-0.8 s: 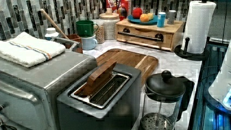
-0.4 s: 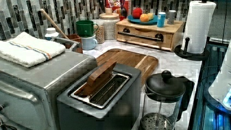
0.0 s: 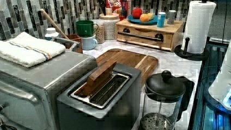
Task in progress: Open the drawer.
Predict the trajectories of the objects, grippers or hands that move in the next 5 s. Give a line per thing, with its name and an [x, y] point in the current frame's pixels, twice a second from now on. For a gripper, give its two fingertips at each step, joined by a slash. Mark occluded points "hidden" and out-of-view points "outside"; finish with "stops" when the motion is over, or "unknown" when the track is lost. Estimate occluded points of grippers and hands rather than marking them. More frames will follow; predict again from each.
black robot gripper: [105, 15]/[122, 10] [105, 15]/[121, 12] [112, 16]/[125, 12] [118, 24]/[128, 19] [122, 28]/[131, 23] [125, 27]/[133, 22] [129, 31]/[137, 26] [130, 35]/[139, 30] [127, 35]/[135, 29] [127, 39]/[136, 34] [131, 44]/[141, 37]

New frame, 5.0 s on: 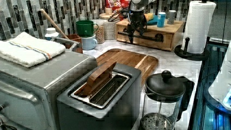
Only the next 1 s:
wooden drawer with black handle: [148, 34] [146, 36] [143, 39]
black robot gripper: [131, 44]/[141, 37] [125, 47]/[135, 40] [118, 50]/[128, 44]

